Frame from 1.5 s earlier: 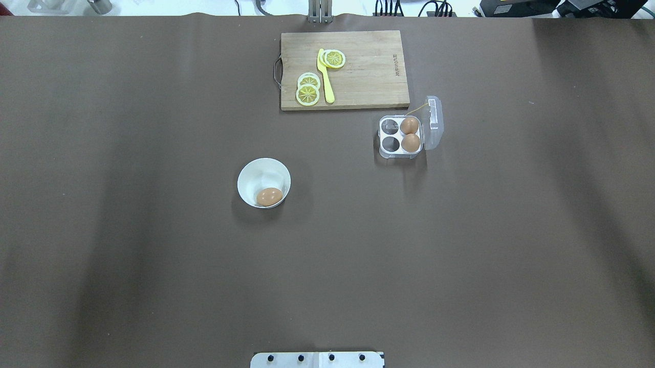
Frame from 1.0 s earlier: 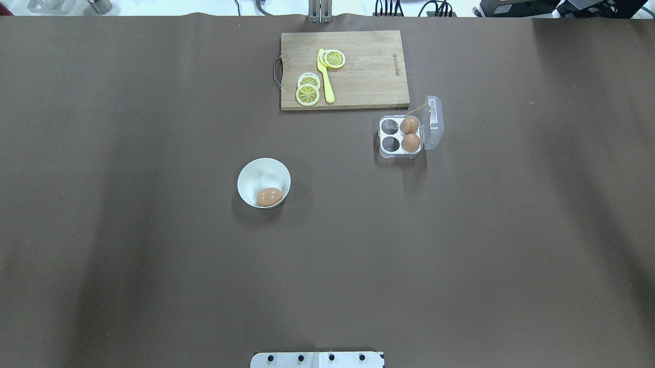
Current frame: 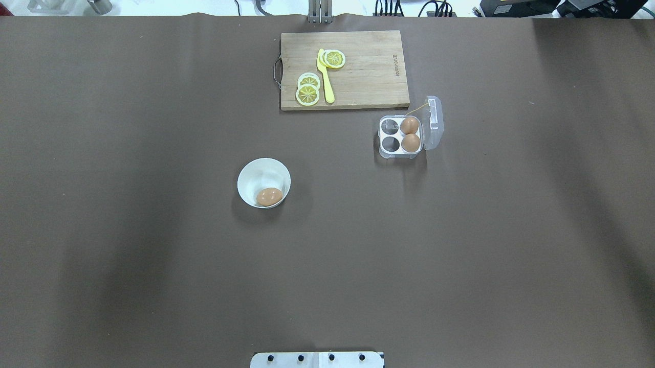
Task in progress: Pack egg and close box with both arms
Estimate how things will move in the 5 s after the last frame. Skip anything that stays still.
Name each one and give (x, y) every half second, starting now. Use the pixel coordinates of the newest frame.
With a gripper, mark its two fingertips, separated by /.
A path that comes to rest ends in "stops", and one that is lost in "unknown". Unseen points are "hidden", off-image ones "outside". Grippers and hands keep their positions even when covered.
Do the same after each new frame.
robot's left gripper: outside outside outside/(3, 78) (49, 71)/(85, 77) (110, 77)/(143, 85) (165, 87)/(195, 100) (191, 101)/(218, 119) (218, 119)/(242, 138) (240, 134)/(260, 153) (250, 144)/(267, 163) (251, 151)/(268, 170)

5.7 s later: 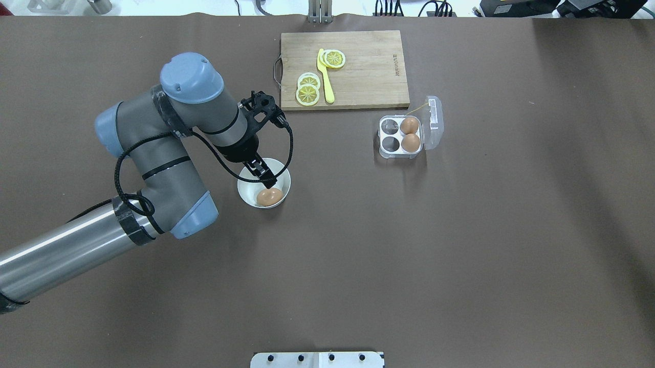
robot's left gripper: (255, 162)/(272, 182) (257, 172)/(274, 194) (256, 177)/(272, 199) (258, 182)/(274, 204) (259, 182)/(275, 204) (261, 181)/(278, 203) (259, 174)/(276, 196) stops

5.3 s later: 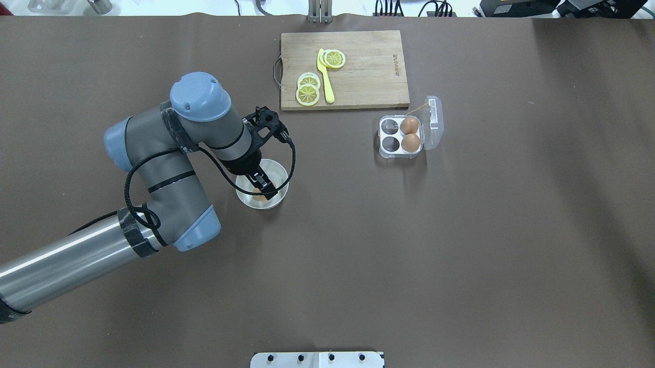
brown egg: (263, 192) (262, 189) (261, 188) (261, 189) (262, 189) (263, 189) (267, 179) (291, 161) (327, 138) (352, 119) (364, 116)
robot's left gripper: (257, 174)/(273, 194) (259, 176)/(276, 196) (258, 178)/(274, 198) (259, 181)/(273, 198) (261, 184)/(271, 196) (263, 183)/(274, 195) (266, 173)/(276, 185) (284, 156)/(296, 168) (320, 135)/(334, 146) (347, 112)/(362, 122) (358, 105)/(374, 115)

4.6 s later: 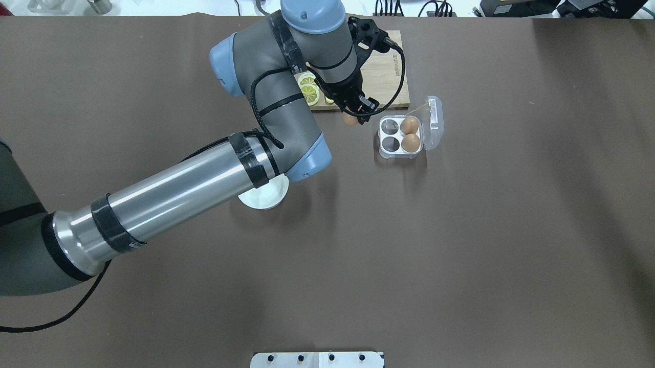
brown egg: (354, 118) (365, 116) (378, 135) (383, 144) (396, 150) (400, 147) (396, 140) (392, 139) (391, 143) stops
robot's left gripper: (349, 110)/(364, 120) (359, 107)/(375, 116) (366, 127)/(382, 138) (378, 143)/(393, 154) (391, 149)/(406, 161) (396, 134)/(410, 146) (388, 125)/(403, 135) (381, 125)/(396, 135) (385, 129)/(400, 139) (387, 129)/(402, 140) (385, 124)/(412, 142)

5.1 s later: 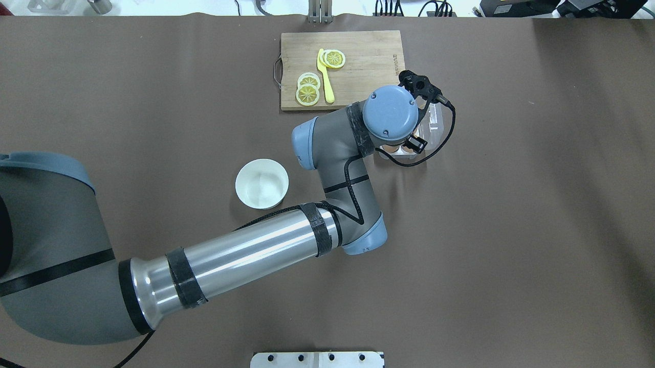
robot's left gripper: (383, 122)/(414, 143) (373, 115)/(405, 135) (315, 117)/(348, 138) (202, 119)/(236, 141) (92, 111)/(130, 135) outside/(25, 128) outside outside outside outside outside
robot's right gripper: outside outside outside outside outside outside (627, 167)/outside (580, 153)/(596, 148) (560, 149)/(573, 146) (531, 134)/(540, 133) (498, 123)/(501, 123)

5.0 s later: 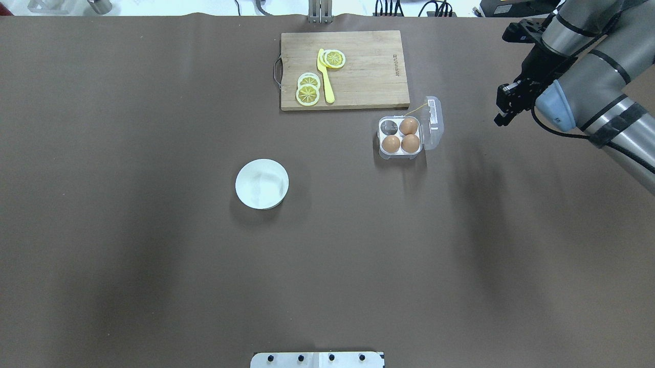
robot's right gripper: (499, 123)/(502, 122) (487, 133)/(490, 133) (474, 138)/(477, 137) (454, 134)/(457, 134) (439, 131)/(442, 131) (425, 119)/(430, 119) (442, 86)/(468, 90) (515, 54)/(545, 60) (567, 65)/(598, 64) (626, 86)/outside outside

